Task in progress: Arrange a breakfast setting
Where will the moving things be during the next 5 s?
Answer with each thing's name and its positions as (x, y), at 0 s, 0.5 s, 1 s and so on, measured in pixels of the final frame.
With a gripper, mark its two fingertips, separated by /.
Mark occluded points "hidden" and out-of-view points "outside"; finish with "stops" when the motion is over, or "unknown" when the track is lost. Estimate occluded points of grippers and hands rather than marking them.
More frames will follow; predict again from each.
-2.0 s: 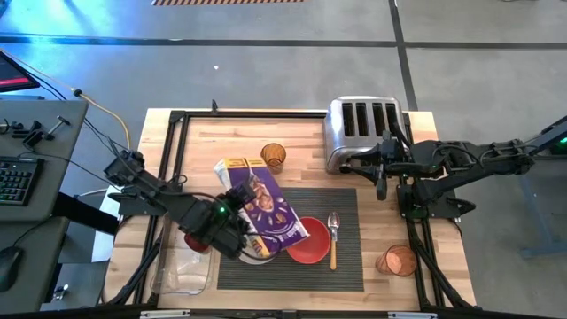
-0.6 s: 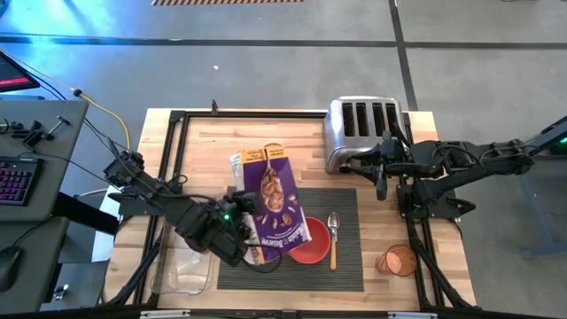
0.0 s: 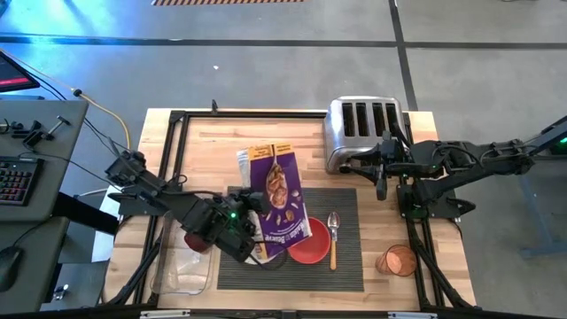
purple cereal box: (275, 199) (276, 196) (277, 192) (277, 192) (277, 194) (278, 194) (281, 192) stops

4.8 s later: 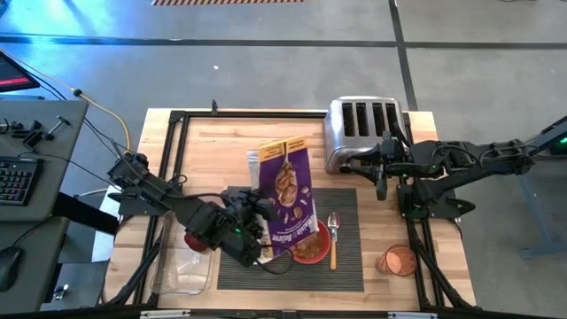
purple cereal box: (283, 194) (283, 195) (282, 195) (281, 196) (286, 193) (290, 190) (279, 176) (264, 134) (246, 97) (230, 75) (219, 83)
robot's left gripper: (270, 185)/(270, 185) (264, 188)/(264, 188) (260, 186)/(260, 186) (260, 186)/(260, 186) (260, 183)/(260, 183) (260, 183)/(260, 183) (252, 176)/(252, 176) (244, 149)/(244, 149) (228, 116)/(228, 116) (219, 105)/(219, 105) (216, 114)/(216, 114)

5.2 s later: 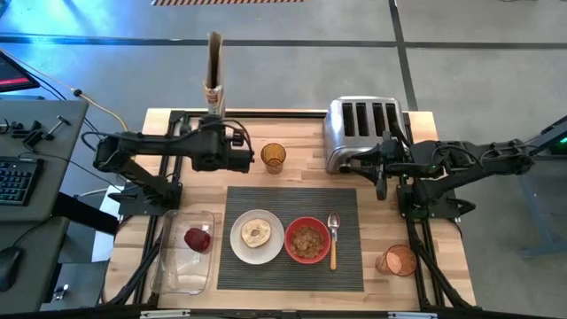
purple cereal box: (214, 89) (212, 100) (211, 109) (212, 114) stops
robot's left gripper: (214, 119)/(214, 119) (215, 131)/(215, 131) (215, 139)/(215, 139) (217, 143)/(218, 143) (213, 146)/(222, 146) (210, 150)/(223, 151) (211, 159)/(226, 162) (205, 172)/(219, 179) (205, 184)/(215, 199) (202, 206)/(197, 227) (197, 219)/(186, 242)

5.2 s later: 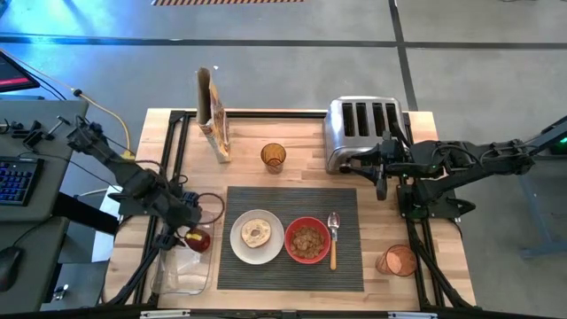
red apple: (198, 239) (198, 239) hidden hidden hidden hidden hidden (200, 225) (218, 218) (234, 216) (247, 230)
robot's left gripper: (197, 223)/(185, 246) (199, 226)/(190, 249) (202, 228)/(192, 251) (202, 231)/(192, 253) (203, 232)/(194, 252) (201, 232)/(192, 249) (194, 225)/(186, 242) (199, 214)/(192, 234) (221, 209)/(218, 231) (232, 204)/(236, 224) (247, 218)/(251, 237)

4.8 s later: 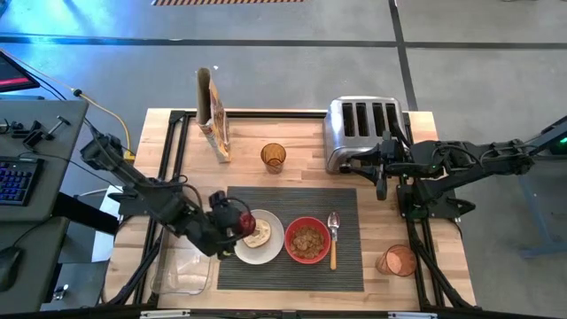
red apple: (243, 224) (253, 239) (258, 249) (259, 253) (258, 251) (258, 250) (261, 252) stops
robot's left gripper: (242, 215)/(246, 234) (254, 229)/(258, 248) (258, 243)/(261, 261) (259, 247)/(262, 265) (258, 243)/(261, 261) (257, 241)/(261, 259) (258, 244)/(262, 264) (259, 238)/(261, 260) (254, 225)/(251, 250) (222, 214)/(207, 238) (202, 207)/(184, 228)

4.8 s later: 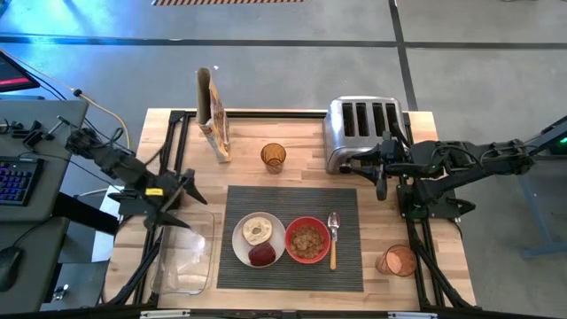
robot's left gripper: (208, 206)/(192, 228) (200, 207)/(181, 226) (207, 218)/(188, 236) (213, 222)/(195, 240) (216, 216)/(201, 235) stops
robot's right gripper: (350, 168)/(351, 159) (350, 168)/(351, 159) (350, 168)/(351, 159) (350, 168)/(351, 159) (350, 168)/(351, 159) (350, 168)/(351, 159) (350, 168)/(351, 159) (370, 153)/(371, 144) (369, 177)/(368, 167) (367, 182)/(365, 173) (359, 170)/(360, 162)

